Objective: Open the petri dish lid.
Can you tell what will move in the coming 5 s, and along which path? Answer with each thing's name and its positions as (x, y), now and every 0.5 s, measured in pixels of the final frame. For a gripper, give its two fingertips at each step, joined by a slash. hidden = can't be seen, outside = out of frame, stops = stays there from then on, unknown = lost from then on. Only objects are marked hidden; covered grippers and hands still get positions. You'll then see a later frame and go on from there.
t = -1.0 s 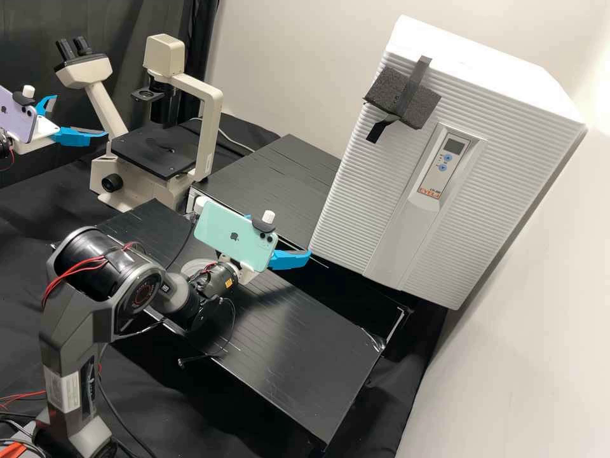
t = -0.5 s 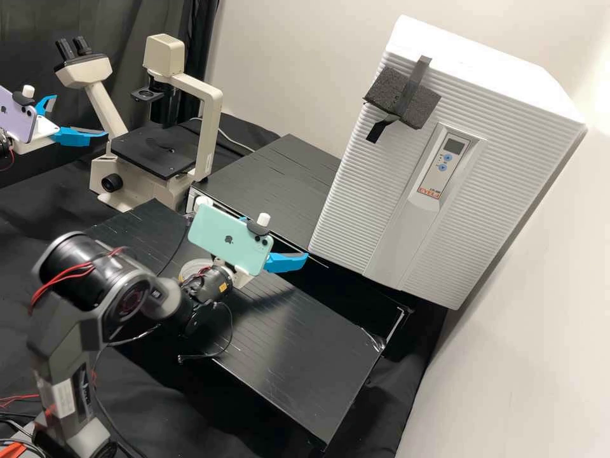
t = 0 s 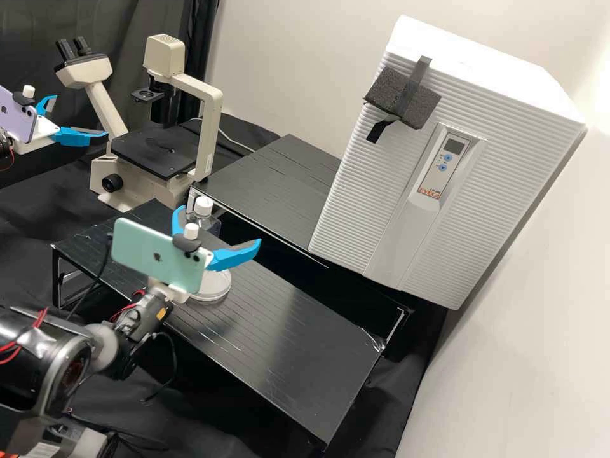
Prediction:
clear petri dish lid: (206, 277) (206, 277) (206, 277) (206, 277) (206, 277) (206, 277) (206, 276) (206, 274) (200, 270) (206, 265) (231, 283)
robot's right gripper: (255, 250)/(177, 214) (237, 264)/(160, 228) (247, 280)/(175, 238) (242, 288)/(171, 242) (241, 297)/(173, 253) (242, 295)/(174, 250) (240, 289)/(184, 251) (240, 288)/(184, 250) (235, 282)/(177, 246) (233, 277)/(174, 240) (270, 299)/(218, 250)

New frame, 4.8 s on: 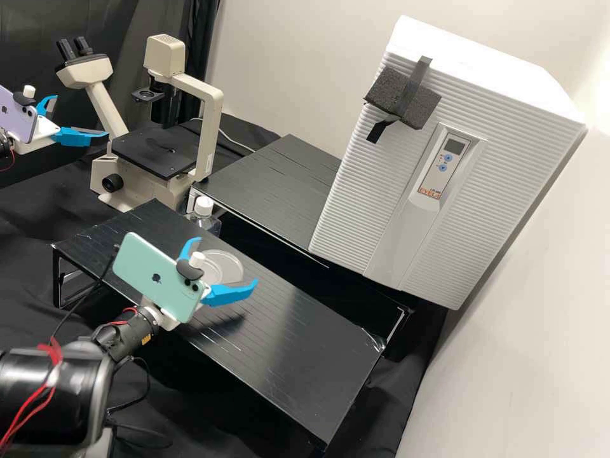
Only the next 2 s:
clear petri dish lid: (217, 268) (251, 304) (263, 319) stops
robot's right gripper: (248, 285)/(192, 243) (284, 320)/(234, 273) (296, 348)/(238, 289) (290, 342)/(231, 284) (277, 332)/(218, 263)

